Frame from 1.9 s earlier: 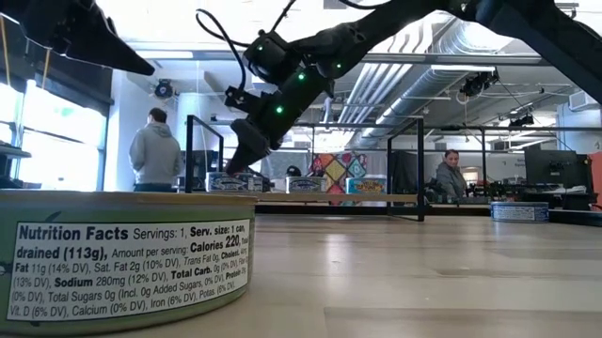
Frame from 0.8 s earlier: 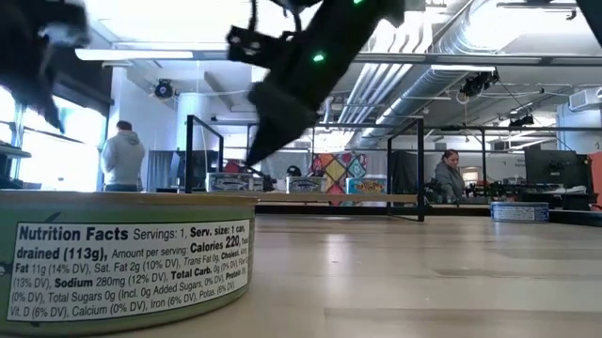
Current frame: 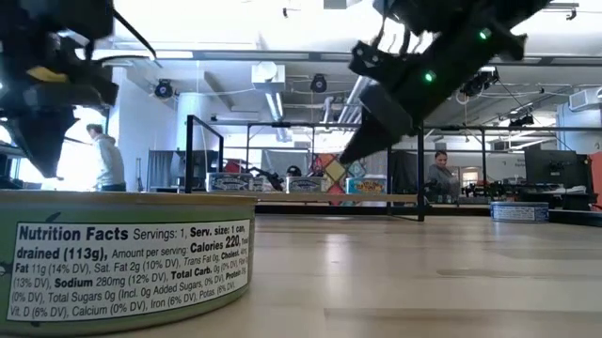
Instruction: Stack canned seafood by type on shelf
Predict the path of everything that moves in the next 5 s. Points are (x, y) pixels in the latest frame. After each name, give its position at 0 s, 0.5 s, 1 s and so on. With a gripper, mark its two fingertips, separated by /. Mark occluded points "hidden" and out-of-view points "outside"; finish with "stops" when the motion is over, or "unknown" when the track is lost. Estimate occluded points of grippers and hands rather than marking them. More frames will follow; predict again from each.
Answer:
green tuna can with fish logo: hidden hidden hidden hidden (252, 213) (260, 213) (271, 213) (281, 212) stops
robot's left gripper: (51, 176)/(51, 176) (60, 197)/(60, 197) (213, 151)/(213, 151) (195, 201)/(195, 201) (275, 159)/(275, 159) (232, 191)/(232, 191) (252, 203)/(252, 203) (233, 197)/(233, 197) (249, 218)/(249, 218) (236, 184)/(236, 184) (266, 178)/(259, 183)
robot's right gripper: (343, 161)/(343, 161) (342, 167)/(342, 167) (336, 160)/(336, 160) (334, 157)/(334, 157) (329, 156)/(329, 156) (301, 206)/(311, 205) (301, 223)/(303, 221) (324, 219)/(330, 214) (318, 224)/(324, 222) (347, 238)/(346, 229) (350, 235)/(352, 231)

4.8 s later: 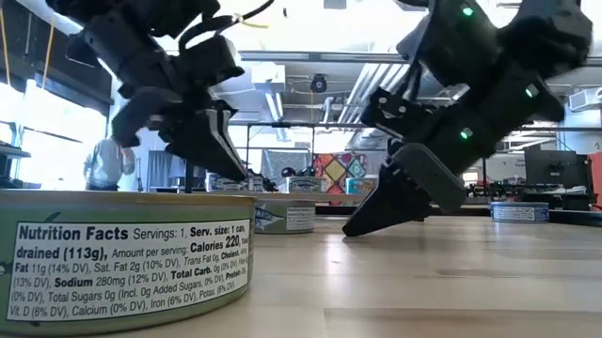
green tuna can with fish logo: (282, 214) (289, 214) (294, 214) (309, 190) (325, 162) (310, 179) (304, 183) stops
robot's left gripper: (245, 178)/(244, 179) (277, 198)/(264, 209) (281, 213)/(281, 213) (306, 176)/(305, 176) (320, 148)/(320, 148) (311, 162)/(311, 162) (308, 160)/(308, 164) (289, 158)/(289, 159) (308, 170)/(309, 172) (310, 170)/(310, 173) (305, 181)/(306, 183)
robot's right gripper: (355, 243)/(357, 237) (349, 233)/(351, 229) (358, 232)/(360, 227) (390, 196)/(390, 191) (378, 178)/(384, 177) (376, 174)/(384, 175) stops

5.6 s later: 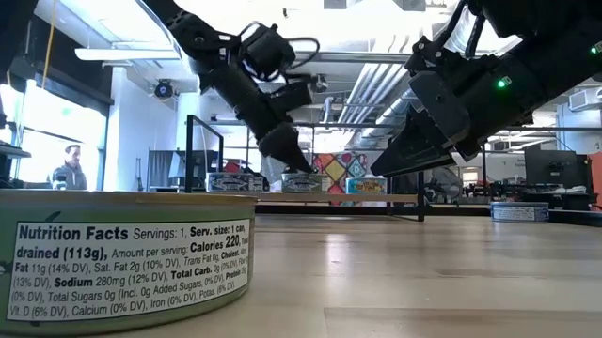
teal yellowfin tuna can: hidden hidden hidden hidden (226, 216) hidden hidden hidden hidden (240, 213) (246, 213)
robot's left gripper: (308, 170)/(309, 171) (331, 146)/(331, 147) (301, 167)/(300, 170) (163, 149)/(159, 148) (155, 196)/(154, 196) (239, 204)/(239, 204) (250, 197)/(250, 197) (249, 202)/(248, 202) (198, 161)/(198, 161) (160, 205)/(160, 205) (217, 183)/(217, 183)
robot's right gripper: (375, 171)/(383, 173) (448, 120)/(447, 129) (524, 60)/(505, 88) (359, 136)/(362, 149) (271, 207)/(281, 212) (291, 218)/(300, 218) (303, 211)/(312, 212) (300, 212)/(309, 214) (277, 212)/(285, 214) (270, 223)/(279, 224) (301, 199)/(307, 200)

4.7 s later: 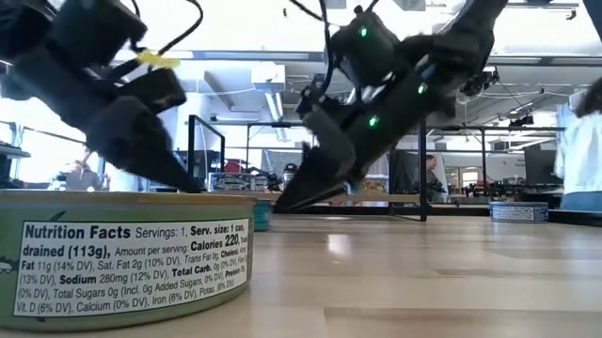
teal yellowfin tuna can: (240, 213) (246, 213) (260, 214) (284, 215) (293, 216) (302, 217) (302, 217) (298, 217) stops
robot's left gripper: (200, 192)/(200, 192) (195, 193)/(195, 193) (221, 208)/(221, 208) (259, 188)/(259, 188) (243, 175)/(243, 175) (244, 176)/(244, 176) (249, 170)/(249, 170) (260, 153)/(260, 153) (259, 153)/(259, 153) (242, 165)/(242, 165) (249, 207)/(249, 207)
robot's right gripper: (281, 207)/(288, 210) (296, 209)/(302, 208) (292, 224)/(292, 224) (372, 239)/(372, 239) (372, 233)/(372, 233) (370, 231)/(370, 231) (367, 228)/(367, 228) (337, 196)/(337, 196) (333, 195)/(333, 195) (335, 181)/(331, 177) (333, 203)/(335, 201)

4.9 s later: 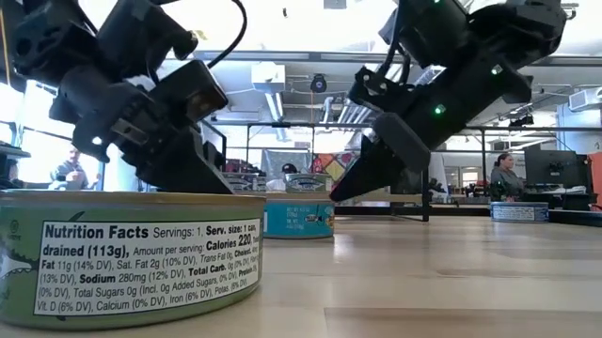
teal yellowfin tuna can: (293, 217) (309, 217) (313, 217) (313, 217) (336, 216) (326, 209) (316, 201) (308, 197) (304, 194) (302, 190) (303, 187)
robot's left gripper: (238, 208)/(238, 208) (269, 198)/(269, 198) (268, 201)/(268, 201) (268, 202)/(268, 202) (276, 170)/(273, 171) (288, 162)/(278, 174) (288, 163)/(274, 185) (290, 162)/(271, 195) (285, 170)/(268, 202) (281, 177)/(275, 188) (281, 172)/(279, 179)
robot's right gripper: (334, 199)/(337, 196) (363, 217)/(358, 214) (364, 178)/(354, 169) (353, 207)/(345, 200) (353, 208)/(353, 208) (334, 190)/(334, 190) (316, 174)/(316, 174) (307, 164)/(307, 164) (302, 156)/(302, 156) (303, 121)/(302, 126) (322, 106)/(312, 104)

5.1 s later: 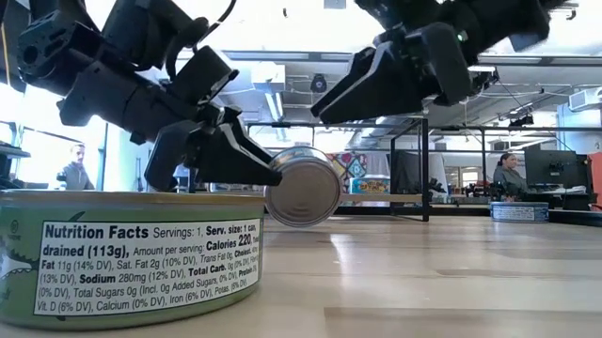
teal yellowfin tuna can: (303, 186) (340, 175) (377, 164) (373, 154) (369, 163) (373, 180) (375, 185) stops
robot's left gripper: (282, 171)/(279, 179) (298, 149)/(295, 156) (300, 137)/(297, 144) (253, 107)/(250, 112) (232, 89)/(229, 95) (233, 88)/(230, 94) (232, 88)/(230, 94) (231, 91)/(228, 96) (231, 91)/(229, 95) (219, 50)/(222, 49) (201, 61)/(205, 59)
robot's right gripper: (323, 118)/(314, 113) (322, 154)/(309, 140) (358, 161)/(352, 154) (372, 144)/(370, 134) (364, 173)/(361, 164) (376, 187)/(369, 169) (371, 170)/(369, 162) (346, 154)/(346, 154) outside outside outside

